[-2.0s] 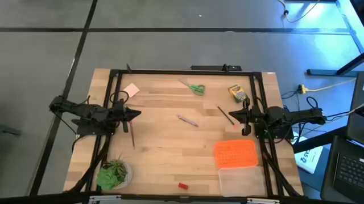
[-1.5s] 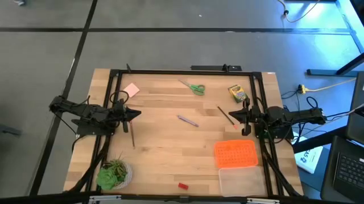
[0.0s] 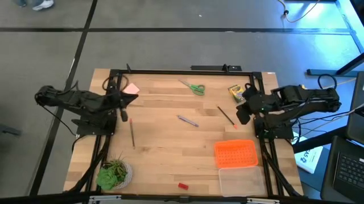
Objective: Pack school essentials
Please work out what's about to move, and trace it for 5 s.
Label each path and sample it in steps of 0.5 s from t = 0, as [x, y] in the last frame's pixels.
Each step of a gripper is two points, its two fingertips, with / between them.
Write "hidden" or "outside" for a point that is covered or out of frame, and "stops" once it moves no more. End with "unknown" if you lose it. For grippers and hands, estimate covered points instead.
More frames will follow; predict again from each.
dark pencil with pink eraser: [227, 117] [227, 117] [227, 117] [227, 117] [227, 117] [228, 116] [229, 116] [229, 116] [227, 116] [223, 118] [224, 130]
robot's left gripper: [139, 96]/[140, 96] [148, 99]/[148, 99] [148, 99]/[148, 99] [150, 100]/[150, 100] [154, 100]/[154, 100] [155, 100]/[155, 100] [156, 99]/[156, 100] [155, 100]/[156, 100] [156, 100]/[156, 100] [157, 104]/[157, 104] [166, 107]/[166, 107]
robot's right gripper: [237, 109]/[237, 108] [239, 112]/[240, 111] [233, 110]/[239, 108] [232, 122]/[238, 120] [233, 127]/[238, 124] [232, 128]/[236, 126] [233, 128]/[237, 126] [236, 127]/[237, 127] [234, 126]/[234, 126] [231, 127]/[232, 126] [236, 135]/[236, 133]

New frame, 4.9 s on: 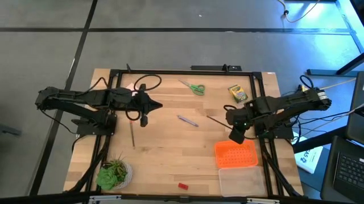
dark pencil with pink eraser: [222, 124] [234, 151] [244, 172] [243, 174] [239, 175] [233, 171] [227, 167] [224, 170] [224, 173] [223, 184] [222, 188]
clear pencil case with orange lid: [239, 168] [239, 168] [239, 168] [239, 168] [238, 168] [233, 168] [226, 165] stops
robot's left gripper: [163, 106]/[163, 106] [178, 110]/[178, 111] [180, 111]/[180, 112] [180, 113]/[180, 113] [180, 113]/[180, 113] [179, 116]/[179, 116] [179, 116]/[179, 117] [178, 117]/[178, 118] [178, 117]/[178, 118] [178, 117]/[178, 118] [177, 113]/[177, 114]
robot's right gripper: [235, 133]/[235, 131] [250, 155]/[250, 153] [261, 173]/[261, 171] [257, 174]/[257, 172] [256, 174]/[256, 172] [247, 171]/[247, 169] [240, 169]/[240, 167] [238, 172]/[238, 170] [237, 173]/[237, 169] [239, 169]/[239, 164] [230, 151]/[230, 147]

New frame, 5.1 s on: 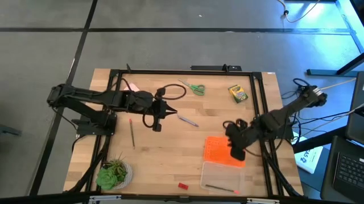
robot's left gripper: [177, 111]/[177, 112] [174, 101]/[174, 102] [162, 91]/[162, 92] [160, 91]/[161, 92] [160, 87]/[160, 87] [158, 82]/[158, 83] stops
robot's right gripper: [227, 145]/[228, 141] [216, 116]/[217, 112] [207, 102]/[208, 98] [199, 99]/[200, 96] [200, 100]/[200, 96] [199, 99]/[199, 95] [197, 98]/[197, 95] [197, 94]/[198, 91] [197, 95]/[198, 91] [197, 96]/[198, 93] [198, 96]/[198, 95]

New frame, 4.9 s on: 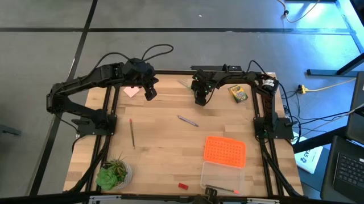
green-handled scissors: [193, 88] [193, 88] [193, 88] [193, 90] [196, 96] [205, 116] [214, 135] [223, 152] [222, 162] [222, 173] [221, 179]
robot's left gripper: [158, 81]/[158, 81] [158, 81]/[158, 81] [158, 81]/[158, 81] [157, 81]/[158, 81] [157, 83]/[158, 84] [160, 90]/[160, 91] [170, 103]/[170, 104] [172, 113]/[172, 113] [170, 123]/[170, 124] stops
robot's right gripper: [198, 96]/[198, 95] [198, 96]/[198, 95] [197, 95]/[198, 94] [196, 99]/[196, 98] [202, 106]/[202, 105] [211, 124]/[211, 123] [227, 145]/[227, 144] [239, 164]/[239, 162] [238, 182]/[238, 180] [236, 195]/[236, 193] [234, 195]/[234, 193]

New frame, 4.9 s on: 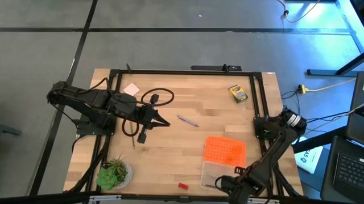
dark pencil with pink eraser: [222, 189] [220, 188] [219, 188] [218, 188] [218, 188] [218, 188] [218, 188] [218, 188] [218, 188] [218, 183] [216, 173]
green-handled scissors: [222, 179] [220, 180] [220, 180] [220, 180] [221, 180] [221, 180] [221, 180] [221, 180] [221, 180] [220, 176] [219, 167]
clear pencil case with orange lid: [224, 165] [222, 164] [222, 164] [222, 164] [222, 164] [222, 164] [222, 164] [222, 164] [222, 164] [221, 160] [220, 151]
robot's right gripper: [235, 195]/[235, 193] [233, 194]/[233, 192] [232, 192]/[232, 189] [228, 189]/[229, 185] [223, 189]/[223, 184] [222, 188]/[223, 184] [225, 185]/[226, 181] [221, 164]/[222, 160] [215, 149]/[216, 146] [214, 140]/[215, 136] [213, 126]/[214, 123]

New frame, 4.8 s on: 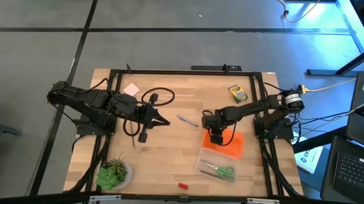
dark pencil with pink eraser: [217, 176] [216, 169] [214, 162] stops
green-handled scissors: [219, 169] [218, 163] [218, 156] stops
lavender pen: [188, 121] [188, 121] [188, 121] [188, 121] [188, 121] [188, 121] [188, 120] [188, 120] [188, 119] [192, 119] [205, 133]
clear pencil case with orange lid: [221, 154] [220, 147] [220, 141] stops
robot's right gripper: [214, 131]/[214, 128] [213, 120]/[214, 117] [194, 122]/[195, 118] [190, 125]/[190, 121] [187, 123]/[189, 117] [185, 124]/[187, 118] [185, 122]/[187, 118] [186, 120]/[186, 119] [186, 120]/[186, 119] [187, 117]/[188, 115] [204, 137]/[205, 136]

